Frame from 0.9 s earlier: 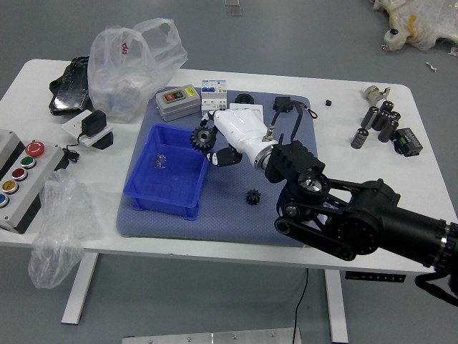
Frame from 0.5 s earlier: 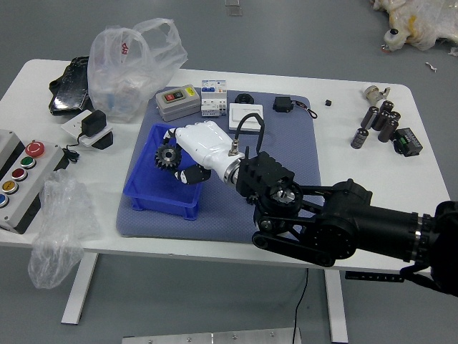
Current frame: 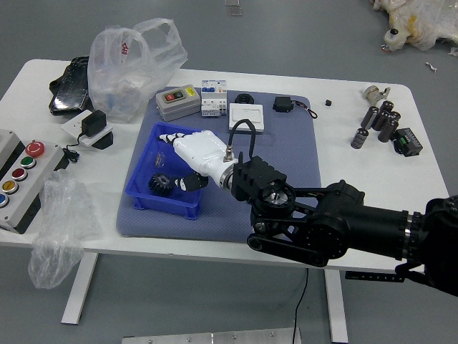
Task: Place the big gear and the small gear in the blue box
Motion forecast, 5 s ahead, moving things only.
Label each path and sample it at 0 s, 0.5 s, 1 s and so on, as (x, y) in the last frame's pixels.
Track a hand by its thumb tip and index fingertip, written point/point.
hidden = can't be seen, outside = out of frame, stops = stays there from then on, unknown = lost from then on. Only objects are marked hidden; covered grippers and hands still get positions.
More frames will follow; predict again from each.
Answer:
big black gear: (161, 184) (154, 191) stops
small black gear: hidden (253, 196) (253, 196) (253, 196) (253, 196) (253, 195) (255, 185) (215, 146) (180, 161) (170, 180) (188, 195)
white five-fingered robot hand: (172, 181)/(160, 137) (191, 160)/(188, 107) (219, 183)/(227, 138) (238, 199)/(247, 159) (250, 205)/(252, 175) (260, 201)/(254, 187) (262, 191)/(255, 178) (222, 153)/(215, 138) (187, 168)/(180, 153) (164, 180)/(156, 152) (177, 163)/(174, 116)

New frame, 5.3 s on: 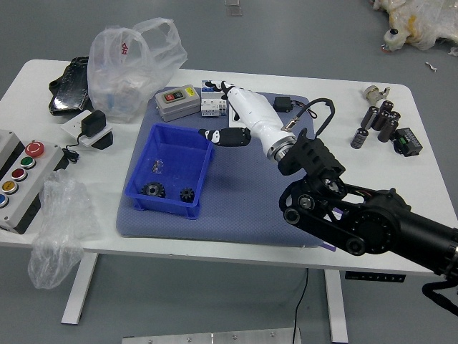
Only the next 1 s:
white five-fingered robot hand: (200, 132)/(206, 84) (261, 115)/(265, 96) (294, 124)/(296, 116)

